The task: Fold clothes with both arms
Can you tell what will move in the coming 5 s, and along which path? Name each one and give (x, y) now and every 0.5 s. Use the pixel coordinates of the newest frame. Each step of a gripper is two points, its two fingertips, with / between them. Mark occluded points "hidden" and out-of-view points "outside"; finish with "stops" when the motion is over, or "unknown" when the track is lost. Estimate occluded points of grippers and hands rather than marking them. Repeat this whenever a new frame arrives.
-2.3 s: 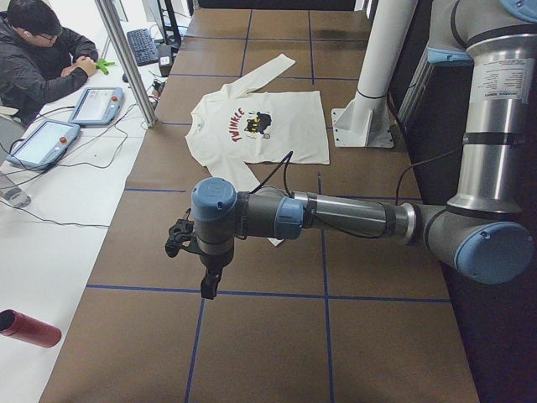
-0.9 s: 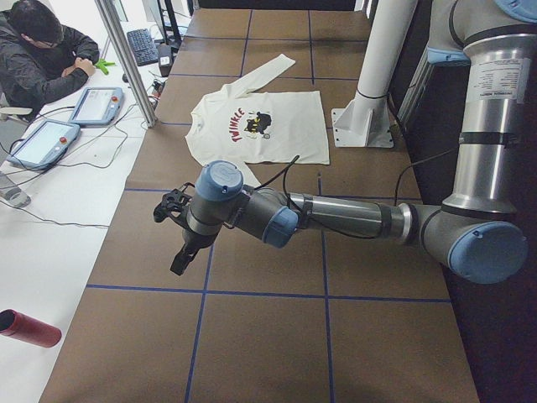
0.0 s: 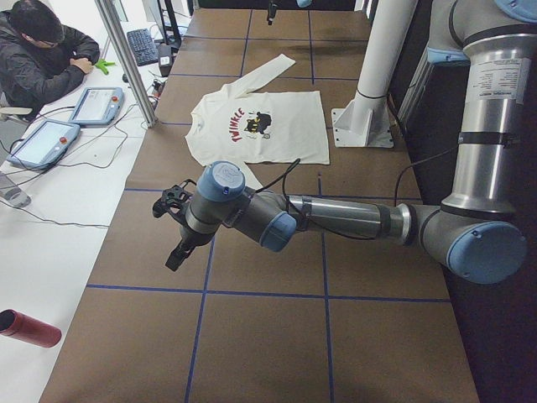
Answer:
robot's right gripper: (269, 26)/(268, 22) (275, 45)/(276, 41) (279, 50)/(281, 47) (281, 53)/(282, 50) (282, 56)/(283, 53) (282, 57)/(283, 53) (281, 56)/(281, 56) (275, 54)/(275, 54) (254, 57)/(254, 57) (233, 53)/(233, 53) (221, 76)/(221, 76)

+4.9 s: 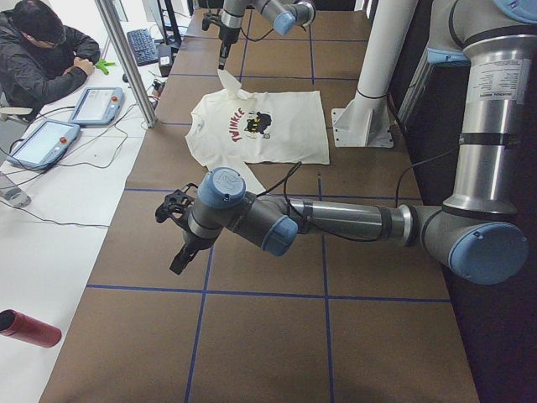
robot's left gripper: (179, 269)/(199, 244) (180, 271)/(200, 246) (180, 271)/(200, 246) (168, 256)/(191, 233) (171, 223)/(196, 205) (215, 215)/(235, 198) (248, 219)/(266, 205) (267, 225)/(285, 213) (281, 230)/(300, 219) stops
robot's right gripper: (221, 70)/(221, 70) (225, 116)/(225, 116) (225, 131)/(226, 129) (218, 131)/(225, 121) (207, 106)/(214, 94) (205, 71)/(208, 60) (217, 42)/(216, 33) (236, 30)/(234, 22) (240, 28)/(238, 20) stops

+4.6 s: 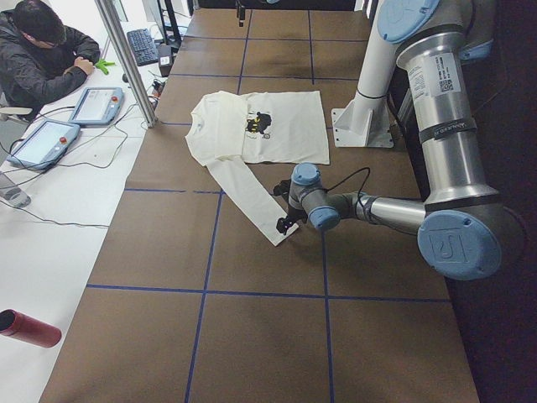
cream long-sleeve printed shirt: (255, 139) (255, 139) (255, 139) (255, 139) (255, 138) (255, 136) (254, 133) (255, 131) stops
robot's left gripper: (284, 233)/(303, 223) (282, 233)/(301, 223) (283, 233)/(302, 223) (286, 232)/(295, 227) (282, 222)/(282, 222) (258, 199)/(259, 199) (224, 164)/(225, 164) (206, 115)/(207, 114) (211, 82)/(212, 82) (224, 79)/(224, 79) (232, 87)/(234, 85)

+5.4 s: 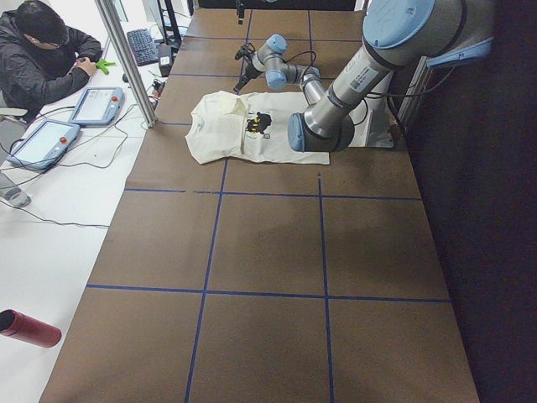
robot's left gripper: (235, 90)/(241, 83) (231, 92)/(239, 79) (213, 105)/(224, 94) (188, 128)/(205, 118) (177, 142)/(196, 133) stops
robot's right gripper: (240, 25)/(239, 16) (239, 28)/(237, 20) (235, 42)/(233, 34) (234, 65)/(230, 55) (235, 89)/(230, 77) (235, 103)/(230, 92) (234, 106)/(230, 98) (235, 106)/(230, 99) (236, 106)/(232, 99) (234, 101)/(234, 101) (237, 89)/(237, 89)

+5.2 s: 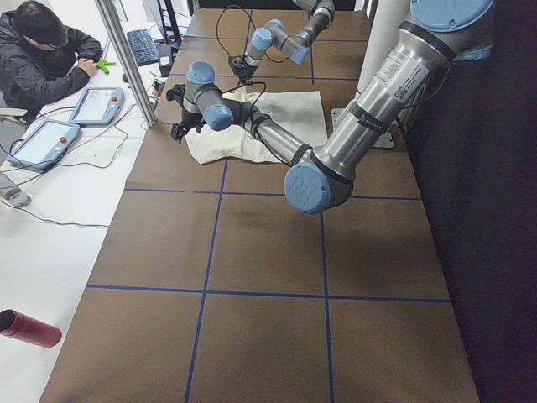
robot's left gripper: (179, 142)/(197, 133) (179, 144)/(197, 135) (184, 143)/(201, 132) (224, 143)/(235, 128) (263, 143)/(268, 125) (303, 148)/(302, 133) (328, 157)/(325, 146) (330, 160)/(327, 151) stops
robot's right gripper: (239, 86)/(239, 86) (239, 83)/(239, 82) (240, 84)/(236, 74) (247, 77)/(248, 68) (276, 75)/(280, 69) (300, 80)/(304, 76) (308, 80)/(311, 77) stops

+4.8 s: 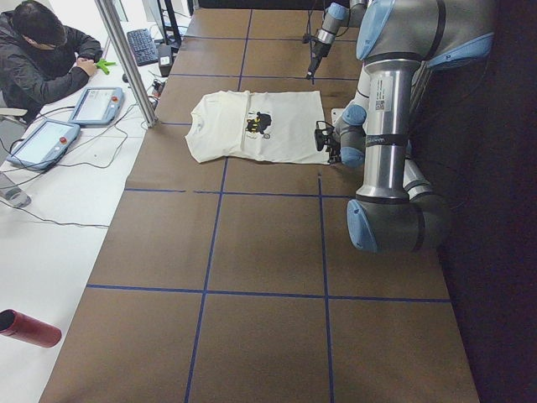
robot's left gripper: (329, 161)/(327, 151) (329, 162)/(327, 152) (327, 163)/(326, 153) (328, 164)/(326, 155) (328, 165)/(326, 155) (327, 165)/(325, 156) (326, 162)/(325, 157) (324, 159)/(324, 158) (320, 156)/(320, 156) (315, 154)/(315, 154) (313, 152)/(313, 152)
robot's right gripper: (307, 80)/(310, 77) (307, 80)/(310, 77) (307, 80)/(310, 77) (307, 80)/(310, 77) (307, 80)/(310, 77) (307, 80)/(310, 77) (307, 80)/(310, 77) (307, 80)/(310, 77) (308, 82)/(312, 79) (310, 85)/(315, 81) (311, 91)/(315, 87)

